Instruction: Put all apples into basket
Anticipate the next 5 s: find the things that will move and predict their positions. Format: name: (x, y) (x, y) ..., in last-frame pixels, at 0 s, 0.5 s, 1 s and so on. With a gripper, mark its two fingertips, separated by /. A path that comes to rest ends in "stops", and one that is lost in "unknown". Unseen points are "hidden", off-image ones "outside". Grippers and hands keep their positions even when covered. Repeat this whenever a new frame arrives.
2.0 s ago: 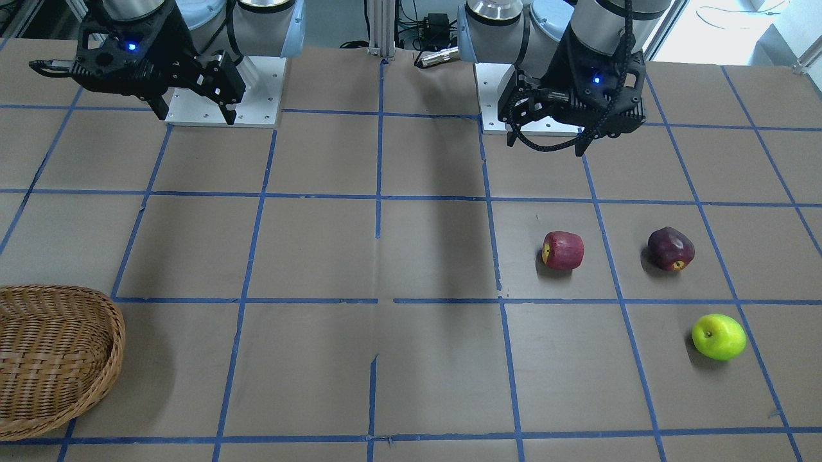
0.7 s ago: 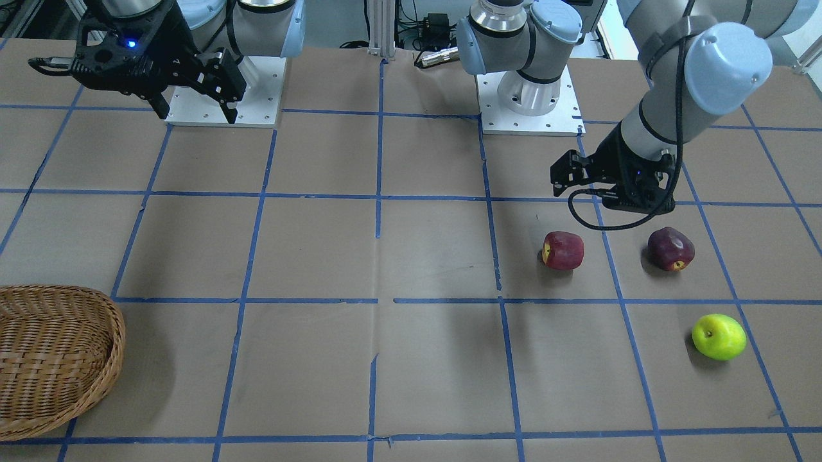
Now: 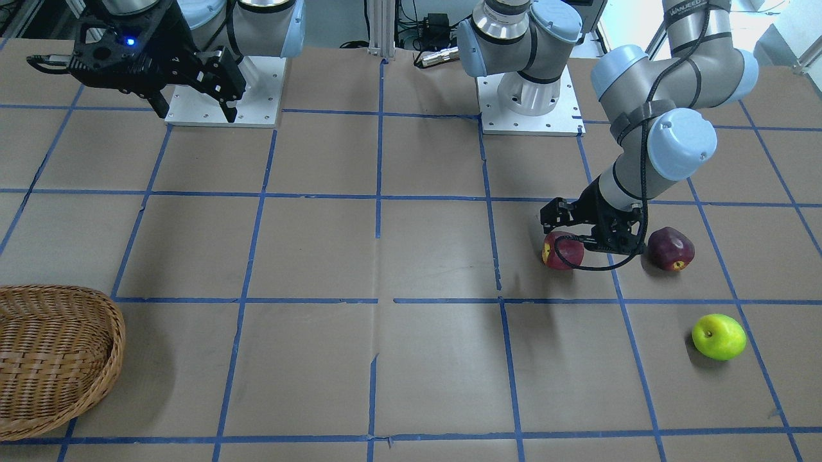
red apple: (563, 250) (563, 250) (559, 250) (555, 250) (491, 251) (427, 251) (366, 252) stops
robot's left gripper: (587, 237)/(544, 233) (591, 251)/(549, 247) (583, 253)/(552, 251) (530, 242)/(499, 242) (419, 227)/(385, 227) (386, 239)/(353, 238) (396, 250)/(352, 248) (520, 248)/(467, 244) (652, 247)/(604, 241) (696, 248)/(654, 249) (698, 243)/(660, 247)
robot's right gripper: (231, 120)/(169, 115) (232, 120)/(169, 115) (232, 121)/(170, 116) (232, 122)/(169, 118) (228, 128)/(165, 123) (227, 137)/(164, 132) (236, 153)/(177, 148) (249, 180)/(192, 175) (333, 228)/(282, 225) (379, 238)/(332, 239) (387, 247)/(341, 249)

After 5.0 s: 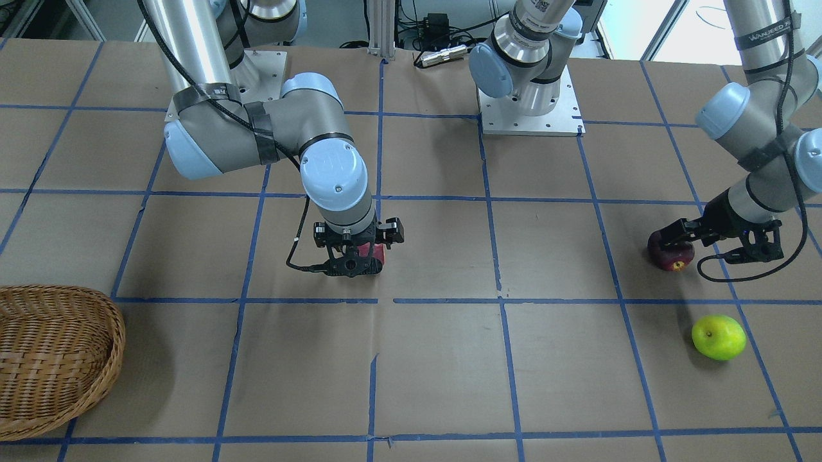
red apple: (366, 252) (366, 252) (301, 273) (229, 296) (152, 314) (49, 311) (38, 318) (42, 326) stops
dark purple apple: (670, 249) (670, 249) (636, 253) (599, 257) (548, 264) (442, 279) (406, 292) (381, 304) (373, 314) (373, 323) (372, 330)
robot's left gripper: (698, 243)/(659, 247) (690, 245)/(653, 249) (682, 248)/(649, 250) (672, 242)/(636, 240) (555, 261)/(514, 257) (441, 277)/(400, 273) (403, 283)/(363, 278) (429, 286)/(382, 278) (564, 292)/(516, 285) (688, 300)/(640, 294) (748, 309)/(706, 302)
robot's right gripper: (387, 247)/(341, 249) (386, 253)/(344, 254) (379, 260)/(346, 261) (301, 293)/(263, 289) (168, 318)/(125, 315) (47, 312)/(1, 312) (27, 339)/outside (40, 341)/outside (62, 322)/(1, 321) (238, 310)/(184, 299) (355, 320)/(304, 306)

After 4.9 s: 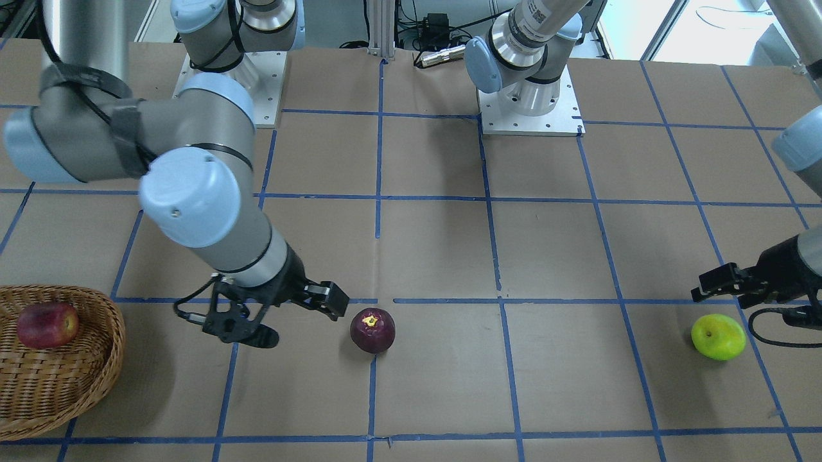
dark purple apple: (372, 330) (372, 330) (372, 330) (372, 330) (357, 338) hidden hidden hidden hidden hidden hidden
green apple: (718, 336) (718, 331) (717, 327) (716, 322) (685, 306) (580, 305) (470, 304) (387, 305) stops
robot's left gripper: (737, 304)/(694, 297) (758, 329)/(719, 321) (723, 348)/(692, 340) (729, 338)/(697, 330) (701, 323)/(665, 315) (583, 305)/(539, 300) (434, 305)/(389, 305) (405, 308)/(362, 309) (404, 310)/(355, 311) (432, 298)/(380, 298) (511, 246)/(453, 245)
robot's right gripper: (334, 315)/(282, 302) (386, 323)/(337, 311) (393, 323)/(346, 311) (390, 328)/(350, 317) (377, 333)/(337, 322) (233, 347)/(187, 333) (34, 318)/outside outside outside outside outside

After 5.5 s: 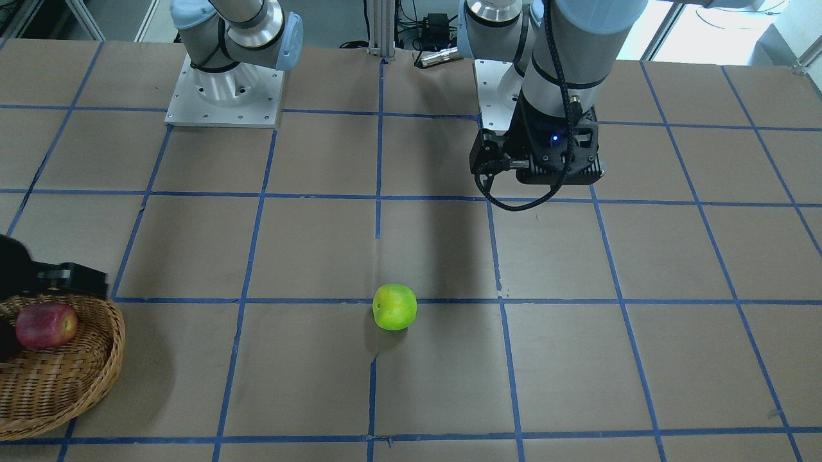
green apple: (394, 307) (394, 307) (394, 307) (385, 308) (353, 314) (322, 320) (235, 324) (139, 327) (60, 333) (73, 354) (81, 354)
robot's left gripper: (557, 182)/(497, 182) (581, 179)/(522, 180) (590, 168)/(530, 170) (591, 160)/(531, 162) (597, 155)/(536, 157) (596, 152)/(536, 154) stops
robot's right gripper: (159, 297)/(95, 292) (344, 304)/(287, 298) (414, 308)/(364, 304) (426, 305)/(378, 301) (414, 307)/(377, 304) (368, 311)/(326, 307) (163, 295)/(108, 295) (78, 315)/(25, 313) (93, 326)/(45, 324) (93, 328)/(32, 324) (95, 259)/(30, 252)

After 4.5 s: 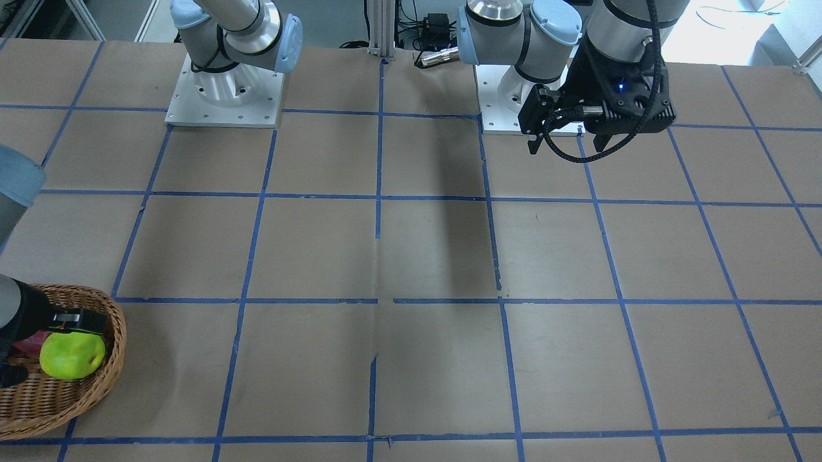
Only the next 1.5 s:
robot's right gripper: (95, 328)/(34, 325) (92, 266)/(28, 259) (170, 196)/(103, 188) (214, 161)/(146, 154)

